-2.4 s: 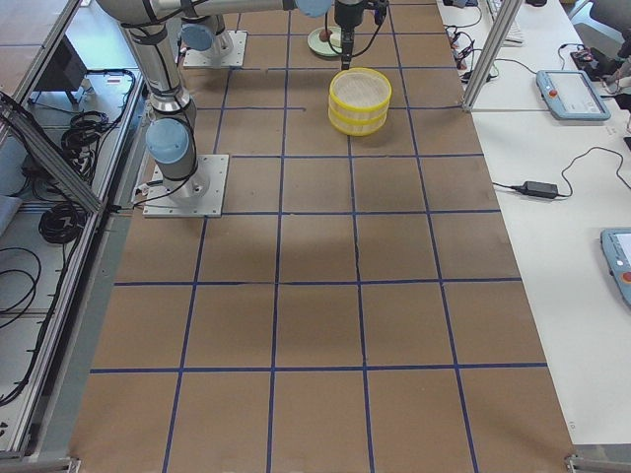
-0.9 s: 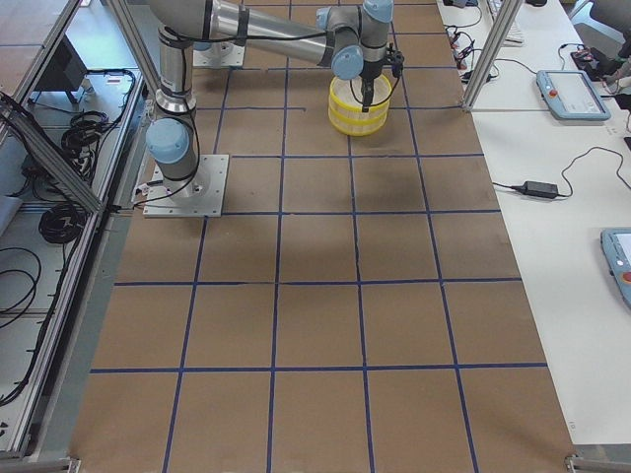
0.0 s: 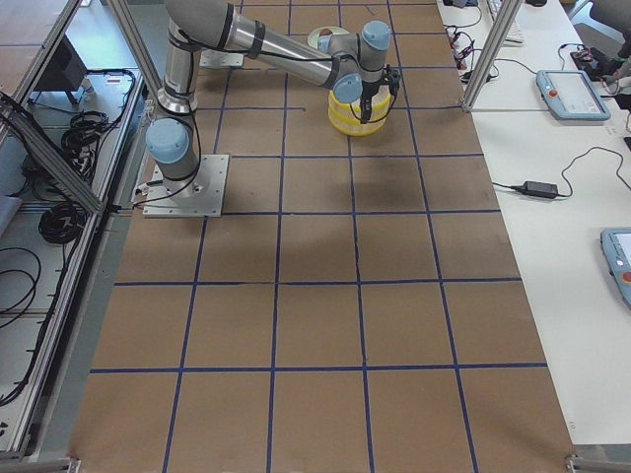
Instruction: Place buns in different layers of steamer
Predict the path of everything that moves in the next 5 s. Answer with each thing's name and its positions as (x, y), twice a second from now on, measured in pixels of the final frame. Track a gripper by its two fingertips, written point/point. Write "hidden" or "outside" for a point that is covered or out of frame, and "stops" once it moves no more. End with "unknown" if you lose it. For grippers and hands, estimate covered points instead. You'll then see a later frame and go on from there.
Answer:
yellow steamer layer: (360, 95) (360, 94) (361, 93) (357, 89) (343, 75) (335, 66) (333, 64) (333, 63) (334, 64) stops
robot's left gripper: outside outside outside outside (346, 6)/(344, 17) (344, 22)/(340, 32) (337, 33)/(331, 42) (334, 36)/(329, 43) (336, 35)/(335, 36) (346, 33)/(346, 34) (353, 58)/(354, 58)
robot's right gripper: (362, 107)/(362, 121) (362, 113)/(362, 116) (363, 115)/(363, 117) (363, 103)/(363, 104) (348, 90)/(348, 92) (337, 88)/(337, 90) (337, 85)/(337, 87) (337, 84)/(337, 86) (338, 83)/(338, 85) (339, 84)/(339, 86) (338, 89)/(339, 91)

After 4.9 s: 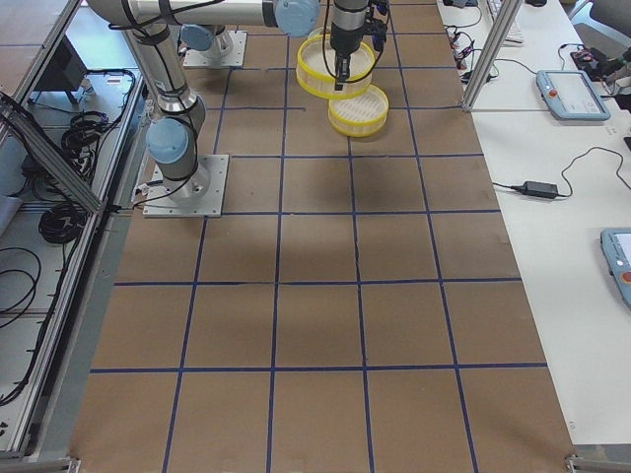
yellow steamer layer: (335, 66) (336, 73) (337, 77) (337, 77) (337, 78) (343, 79) (351, 81) (357, 85) (358, 92) (358, 95) (358, 98)
robot's left gripper: (351, 51)/(352, 51) (357, 78)/(357, 79) (357, 86)/(361, 89) (355, 87)/(360, 91) (354, 87)/(360, 91) (360, 62)/(365, 69) (349, 27)/(352, 37) (336, 17)/(337, 26) (330, 23)/(330, 33) (325, 28)/(324, 38) (324, 34)/(324, 38)
robot's right gripper: (339, 87)/(339, 89) (339, 93)/(339, 94) (340, 97)/(340, 99) (339, 97)/(340, 99) (340, 97)/(340, 99) (340, 93)/(340, 95) (354, 91)/(354, 93) (357, 100)/(357, 102) (358, 108)/(358, 109) stops

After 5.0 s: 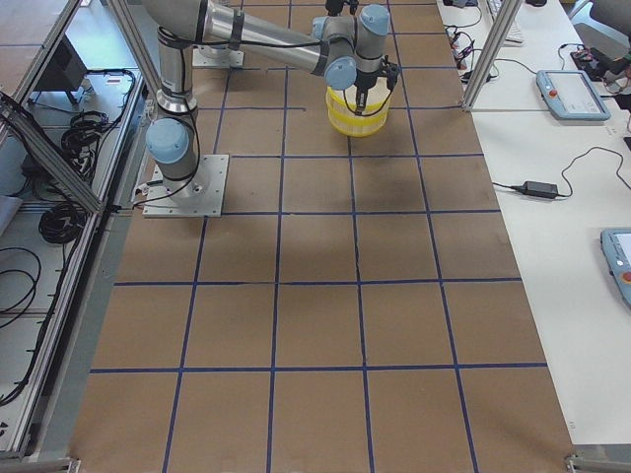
robot's left gripper: (324, 34)/(324, 38) (334, 27)/(334, 28) (343, 26)/(344, 27) (345, 29)/(346, 30) (346, 28)/(347, 29) (347, 28)/(347, 29) (348, 27)/(348, 28) (354, 27)/(355, 28) (354, 53)/(355, 54) (356, 77)/(357, 78) (356, 74)/(362, 80)
robot's right gripper: (358, 112)/(358, 113) (358, 112)/(358, 114) (359, 108)/(359, 109) (360, 110)/(360, 111) (357, 112)/(357, 113) (356, 111)/(356, 113) (359, 109)/(358, 114) (365, 93)/(364, 110) (350, 75)/(349, 96) stops

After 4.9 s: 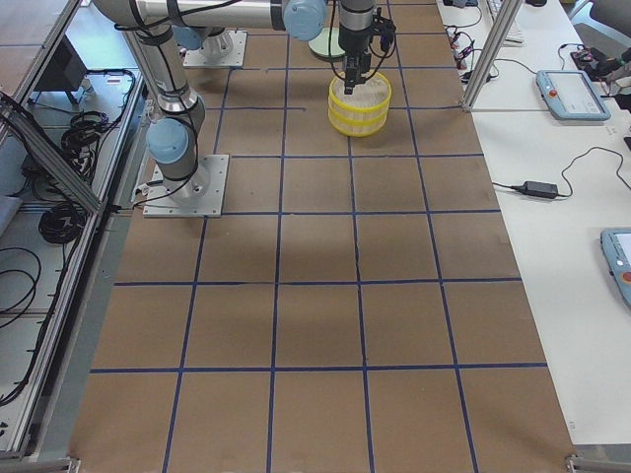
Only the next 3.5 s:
robot's left gripper: (356, 77)/(361, 81) (356, 66)/(363, 73) (356, 63)/(363, 71) (355, 24)/(364, 31) outside stops

